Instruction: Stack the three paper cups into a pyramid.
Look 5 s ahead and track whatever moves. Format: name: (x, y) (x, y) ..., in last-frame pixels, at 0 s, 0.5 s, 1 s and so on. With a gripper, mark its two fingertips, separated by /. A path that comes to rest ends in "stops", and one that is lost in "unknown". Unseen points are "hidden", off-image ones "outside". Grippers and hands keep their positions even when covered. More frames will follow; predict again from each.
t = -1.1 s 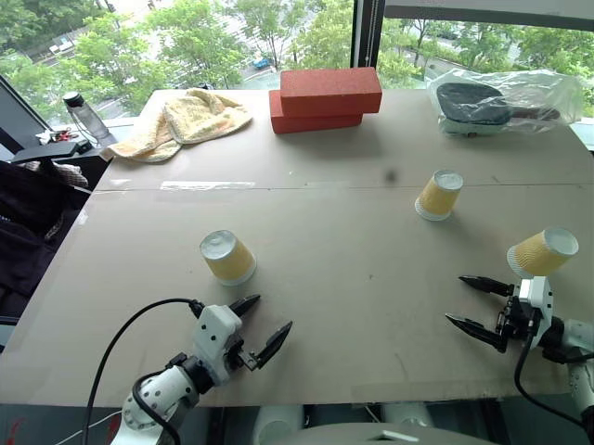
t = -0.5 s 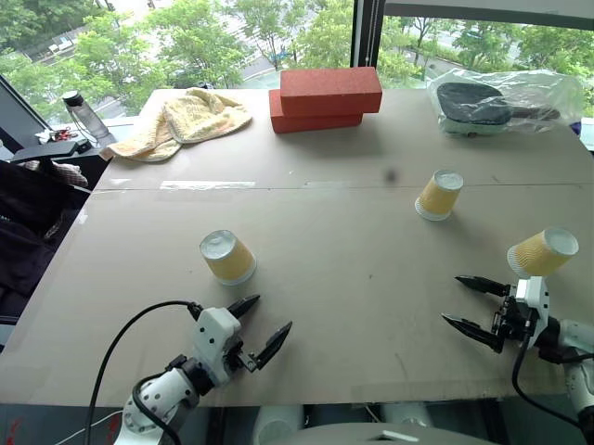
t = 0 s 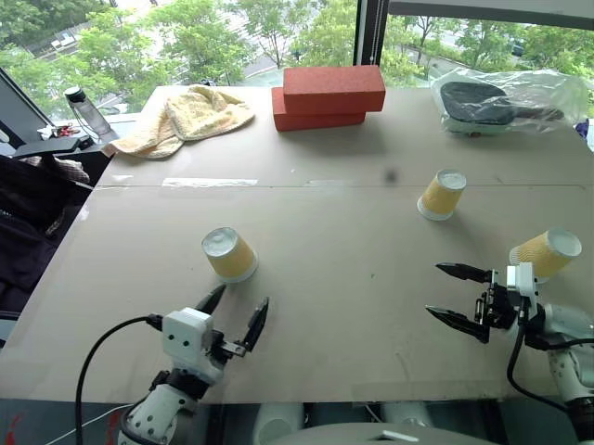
yellow paper cup: (230, 255) (234, 250) (237, 246) (285, 246) (345, 257) stops
yellow paper cup: (442, 195) (445, 196) (447, 196) (449, 196) (446, 196) (446, 195) (446, 193) (423, 217) (399, 242) (381, 261) (384, 261)
left gripper: (226, 284)/(268, 297) (202, 257)/(244, 262) (212, 243)/(247, 244) (267, 235)/(297, 248) (333, 235)/(359, 269) (321, 202)/(349, 237) (315, 178)/(344, 215) (304, 205)/(328, 248) (294, 233)/(312, 281) (287, 254)/(299, 307) (290, 251)/(303, 304)
right gripper: (425, 307)/(435, 265) (411, 296)/(419, 249) (404, 291)/(413, 242) (405, 285)/(416, 237) (410, 273)/(426, 230) (426, 223)/(455, 199) (437, 184)/(476, 174) (414, 212)/(447, 197) (391, 240)/(418, 219) (379, 266)/(400, 239) (406, 282)/(426, 246)

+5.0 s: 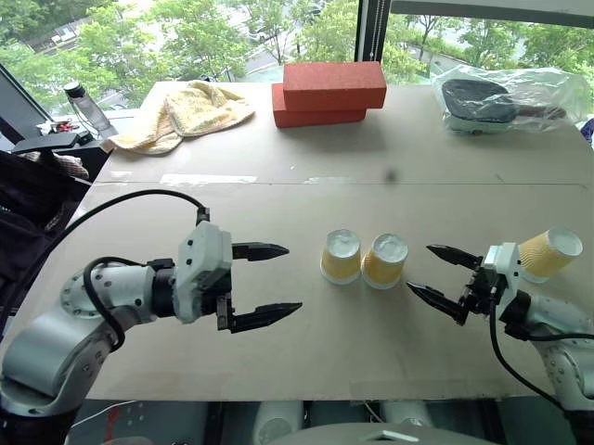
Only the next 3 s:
yellow paper cup: (546, 255) (550, 257) (545, 254) (531, 246) (468, 213) (385, 231) (382, 228)
left gripper: (290, 251)/(303, 304) (336, 209)/(348, 259) (355, 204)/(367, 252) (344, 202)/(358, 249) (309, 222)/(321, 270) (293, 247)/(306, 297) (296, 246)/(311, 296)
right gripper: (406, 282)/(426, 246) (517, 223)/(571, 208) (538, 237)/(588, 238) (518, 229)/(561, 229) (455, 205)/(494, 189) (371, 233)/(403, 198) (368, 230)/(399, 195)

